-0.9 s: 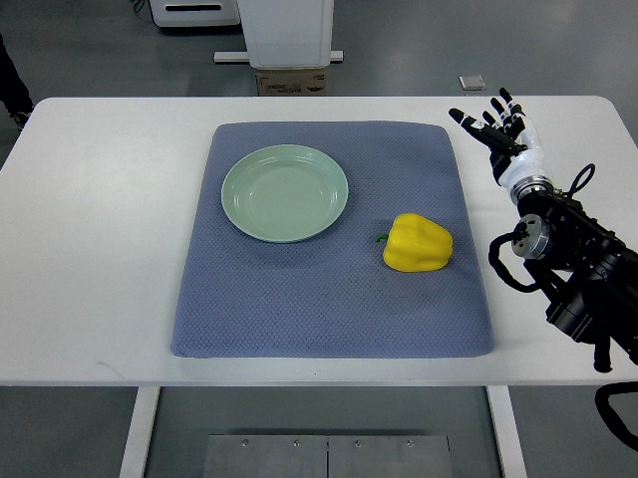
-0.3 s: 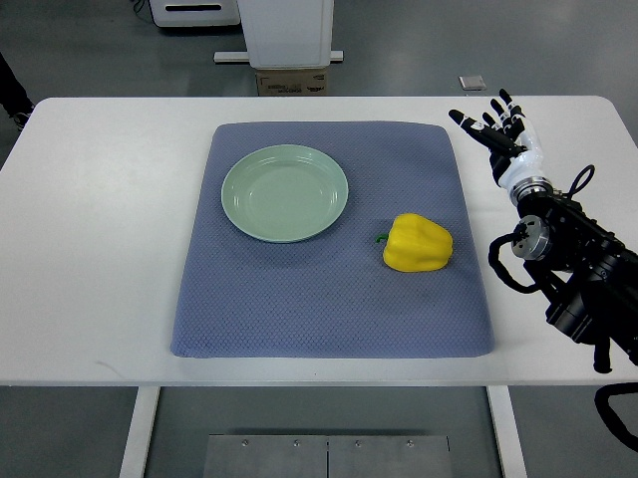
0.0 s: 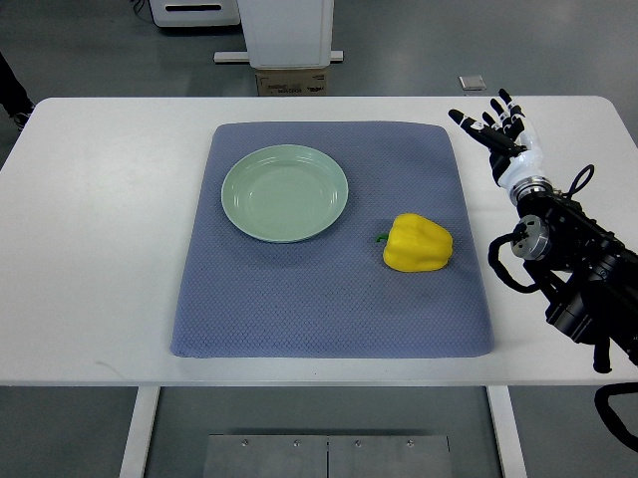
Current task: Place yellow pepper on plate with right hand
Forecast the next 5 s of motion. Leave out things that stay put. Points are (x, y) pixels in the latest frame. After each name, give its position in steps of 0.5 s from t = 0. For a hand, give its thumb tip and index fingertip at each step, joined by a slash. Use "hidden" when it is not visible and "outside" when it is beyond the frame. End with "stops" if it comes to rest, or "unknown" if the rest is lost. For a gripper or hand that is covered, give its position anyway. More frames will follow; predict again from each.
yellow bell pepper: (417, 243) (417, 243) (417, 243) (417, 243) (417, 243) (417, 243) (417, 243) (416, 245) (415, 248) (409, 243) (384, 204)
five-fingered robot hand: (451, 113)/(501, 91) (453, 113)/(503, 90) (455, 113)/(505, 89) (442, 126)/(482, 83) (415, 155)/(437, 77) (398, 224)/(387, 128) (405, 262)/(381, 172) (402, 264)/(381, 193) (399, 266)/(381, 213) (392, 260)/(377, 223) (366, 222)/(351, 182)

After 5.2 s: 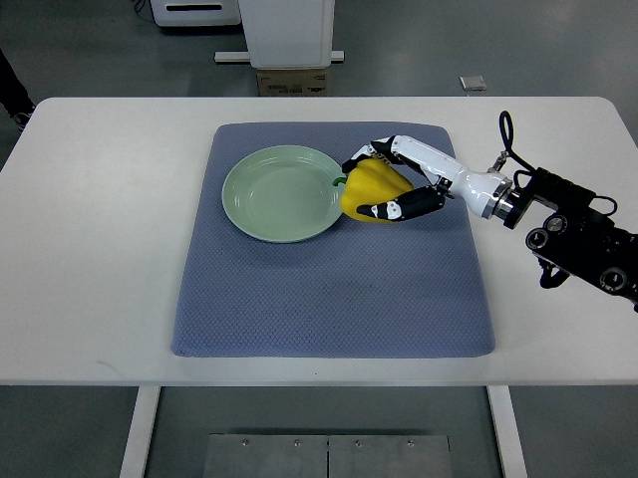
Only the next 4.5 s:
yellow bell pepper: (376, 191) (311, 195) (285, 201) (299, 198) (310, 195) (286, 195) (291, 199) stops
five-fingered robot hand: (358, 210)/(343, 169) (292, 215)/(276, 175) (266, 220)/(251, 182) (278, 215)/(268, 178) (290, 210)/(283, 171) (285, 212)/(280, 121) (288, 194)/(293, 103) (338, 170)/(358, 97) (388, 146)/(424, 91) (433, 124)/(482, 86)

